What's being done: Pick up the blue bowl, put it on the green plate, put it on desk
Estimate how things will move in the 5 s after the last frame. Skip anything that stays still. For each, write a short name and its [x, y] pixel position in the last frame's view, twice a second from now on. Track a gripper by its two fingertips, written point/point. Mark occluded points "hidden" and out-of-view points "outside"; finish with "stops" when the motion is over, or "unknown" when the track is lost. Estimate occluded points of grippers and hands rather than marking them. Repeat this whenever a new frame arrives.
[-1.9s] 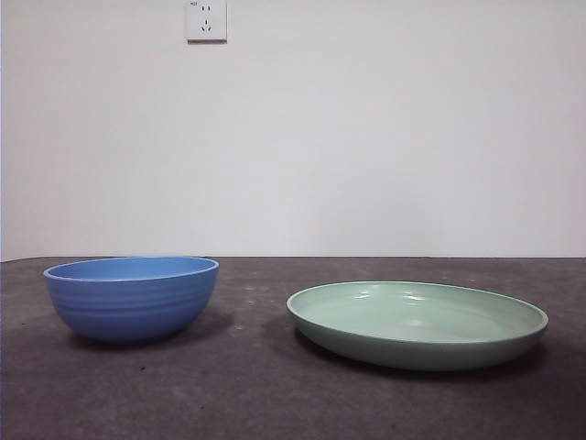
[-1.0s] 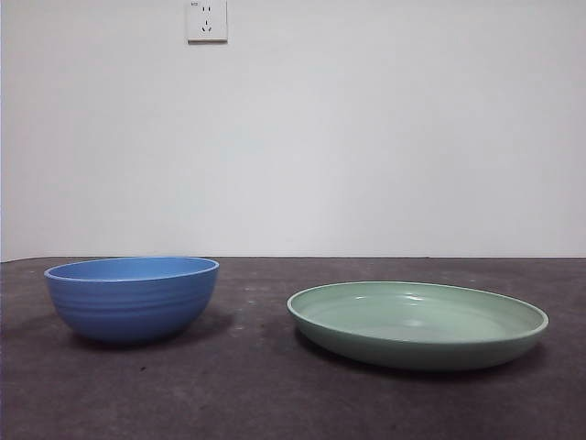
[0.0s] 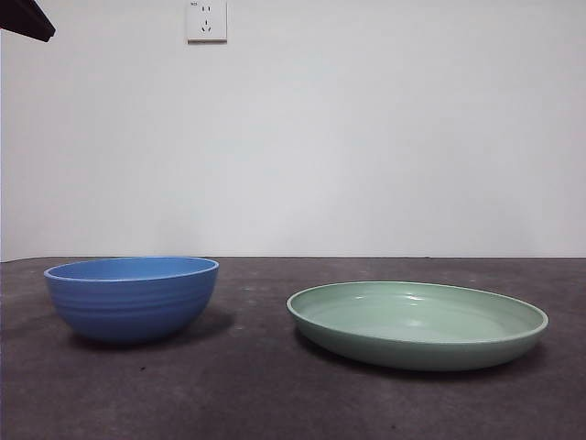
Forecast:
blue bowl: [131, 299] [131, 299] [131, 299] [131, 299] [131, 299] [152, 243] [299, 143] [419, 279] [418, 293] stops
left gripper: [51, 38]/[114, 0] [31, 59]/[96, 0] [11, 99]/[81, 32] [0, 196]/[77, 147] [25, 298]/[89, 266] [71, 247]/[92, 238] [227, 160]/[237, 155] [336, 266]/[350, 269] [325, 280]/[378, 270] [292, 162]/[371, 131] outside

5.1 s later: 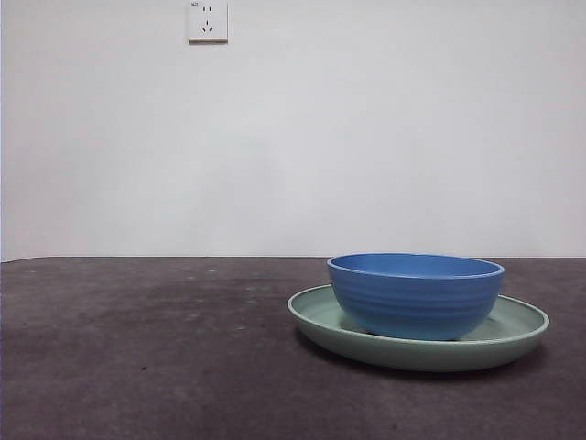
blue bowl: [415, 296] [415, 296] [415, 296] [415, 296] [418, 294] [410, 297] [403, 289] [365, 250] [280, 268] [233, 299] [234, 303]
green plate: [418, 325] [418, 325] [418, 325] [418, 325] [418, 325] [418, 325] [409, 318] [370, 279] [284, 301] [235, 333] [235, 336]
right gripper: outside outside outside [512, 253]/[584, 279] [505, 275]/[569, 303] [499, 291]/[555, 312] [486, 310]/[529, 317] [451, 272]/[475, 271] [380, 286]/[397, 281] [336, 292]/[371, 301] [375, 163]/[449, 184]

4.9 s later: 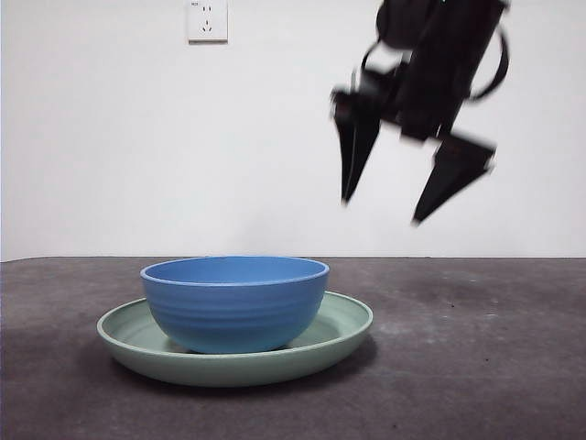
right gripper: [345, 203]/[414, 224] [490, 9]/[582, 35] outside outside outside outside outside outside outside outside outside

